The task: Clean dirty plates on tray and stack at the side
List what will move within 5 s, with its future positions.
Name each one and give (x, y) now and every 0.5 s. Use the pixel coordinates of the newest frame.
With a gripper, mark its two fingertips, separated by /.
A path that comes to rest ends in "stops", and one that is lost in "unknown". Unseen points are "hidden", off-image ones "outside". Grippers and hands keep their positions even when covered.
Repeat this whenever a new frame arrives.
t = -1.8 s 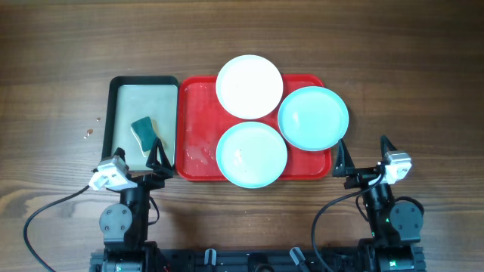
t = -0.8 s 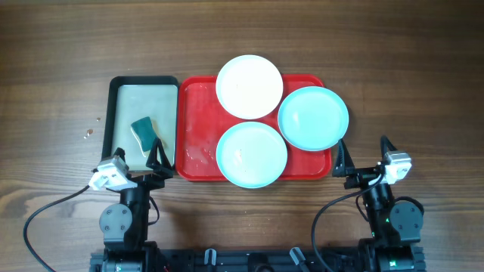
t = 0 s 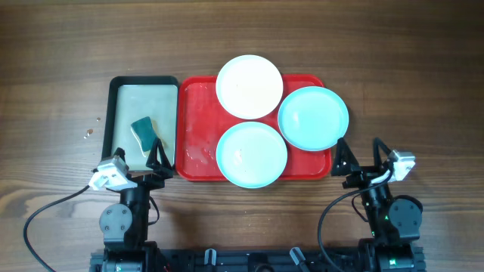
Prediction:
robot's left gripper: (123, 148)/(157, 140) (108, 143)/(144, 133) (95, 104)/(138, 82) (120, 106)/(145, 93) (122, 109)/(146, 97) (114, 114)/(137, 101) (121, 135)/(138, 124) (140, 142)/(152, 135) (141, 137)/(152, 131) (142, 137)/(153, 132) (147, 138)/(151, 136)
robot's right gripper: (341, 139)/(374, 139) (351, 106)/(390, 108) (330, 58)/(361, 61) (278, 78)/(295, 76) (279, 80)/(284, 79) (280, 85)/(281, 85) stops

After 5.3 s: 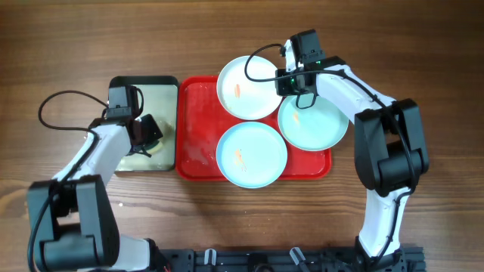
white plate: (250, 88) (246, 91) (242, 94) (237, 96) (232, 98) (231, 98) (231, 99) (231, 99) (231, 99) (233, 98) (237, 97)
green and yellow sponge: (148, 138) (136, 99) (136, 83) (143, 82) (150, 82) (173, 84) (200, 86) (212, 91) (213, 99) (225, 101) (243, 98)
robot's left gripper: (148, 136)/(148, 136) (132, 97)/(132, 97) (141, 87)/(141, 87) (139, 73)/(139, 73) (153, 94)/(153, 94) (149, 93)/(149, 93) (195, 74)/(195, 74) (217, 92)/(217, 92) (213, 96)/(213, 96) (221, 97)/(221, 97) (252, 100)/(252, 100)
robot's right gripper: (278, 86)/(283, 85) (280, 87)/(280, 87) (271, 92)/(272, 92) (269, 91)/(269, 91) (263, 94)/(263, 94) (262, 94)/(262, 94) (262, 94)/(262, 94) (262, 94)/(262, 94) (261, 94)/(261, 94) (265, 92)/(265, 92) (266, 91)/(266, 91)

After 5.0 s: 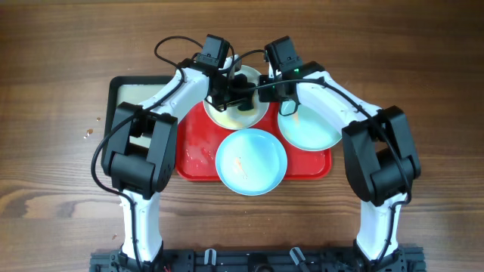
white plate: (237, 97) (229, 98) (231, 99) (232, 100) (232, 100) (233, 100) (231, 100) stops
green and yellow sponge: (243, 98) (217, 94) (216, 108) (218, 110) (222, 109) (234, 107) (238, 108) (223, 84) (216, 104) (215, 107) (225, 108)
robot's left gripper: (252, 100)/(252, 100) (221, 92)/(221, 92) (215, 105)/(215, 105) (219, 108)/(219, 108) (227, 105)/(227, 105) (239, 105)/(240, 105) (243, 105)/(243, 105) (228, 81)/(228, 81) (217, 101)/(217, 101) (210, 107)/(210, 107) (232, 107)/(232, 107)
robot's right gripper: (266, 91)/(266, 91) (260, 93)/(260, 92) stops

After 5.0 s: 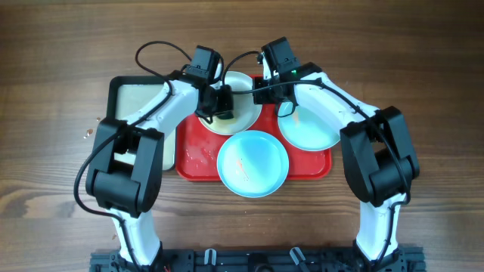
white plate: (230, 103) (228, 104) (225, 104) (223, 98) (222, 92) (188, 83) (151, 85) (144, 83) (139, 80) (139, 77) (151, 72)
green and yellow sponge: (224, 109) (223, 92) (182, 71) (151, 89) (120, 107) (111, 117) (111, 125) stops
robot's left gripper: (230, 108)/(230, 108) (238, 99)/(238, 99) (156, 71)/(156, 71) (114, 98)/(114, 98) (118, 103)/(118, 102) (109, 111)/(109, 111) (110, 119)/(110, 119) stops
robot's right gripper: (258, 94)/(258, 94) (256, 94)/(258, 94) (250, 94)/(263, 94) (254, 96)/(258, 96) (252, 82)/(252, 82) (224, 66)/(224, 66) (177, 65)/(177, 65) (160, 50)/(161, 50) (144, 58)/(144, 57) (142, 56)/(142, 56) (163, 50)/(163, 50)

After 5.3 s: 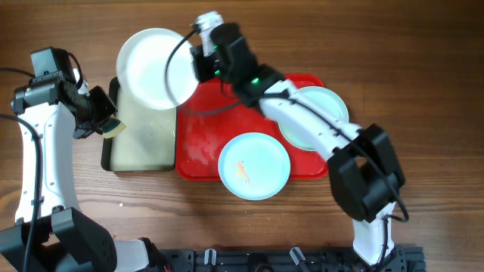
white plate: (158, 69) (229, 61) (287, 69) (345, 77) (368, 81) stops
light blue plate: (254, 166) (254, 166) (254, 166) (254, 166) (254, 166) (254, 166) (254, 166) (254, 166) (254, 166) (253, 165) (246, 159)
green and yellow sponge: (110, 123) (111, 119) (112, 116) (113, 114) (124, 111) (135, 110) stops
robot's left gripper: (109, 117)/(109, 117) (111, 110)/(112, 110) (112, 110)/(112, 110) (111, 108)/(111, 108) (123, 102)/(123, 102) (139, 104)/(139, 104) stops
robot's right gripper: (193, 50)/(194, 50) (309, 49)/(309, 49) (401, 72)/(401, 72) (396, 82)/(412, 90) (386, 74)/(417, 90) (386, 74)/(417, 90) (383, 63)/(407, 83) (337, 90)/(349, 95) (277, 156)/(286, 152) (276, 150)/(285, 146) (283, 153)/(284, 153)

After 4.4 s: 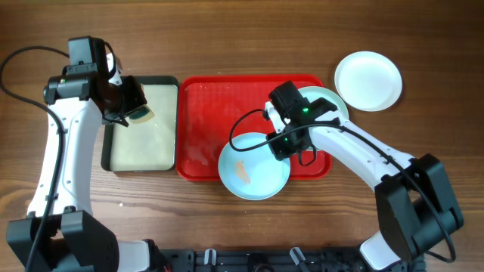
light blue plate: (254, 166) (248, 160) (237, 132) (234, 119) (235, 116) (229, 122) (224, 126) (225, 123) stops
green and yellow sponge: (138, 110) (138, 110) (138, 110) (159, 105) (183, 99) (200, 100) (212, 105) (209, 122) (211, 127) (213, 130) (216, 129)
robot's left gripper: (139, 103)/(139, 103) (139, 103)/(139, 103) (139, 103)/(139, 103) (151, 102)/(151, 101) (184, 95)/(184, 95) (204, 96)/(204, 96) (206, 106)/(207, 106) (208, 119)/(208, 119) (207, 128)/(207, 128) (209, 127)/(209, 127) (218, 127)/(218, 127)
robot's right gripper: (275, 152)/(284, 148) (282, 154)/(286, 152) (263, 118)/(264, 118) (269, 114)/(270, 114) (269, 114)/(269, 114) (263, 118)/(263, 118) (257, 120)/(257, 120) stops

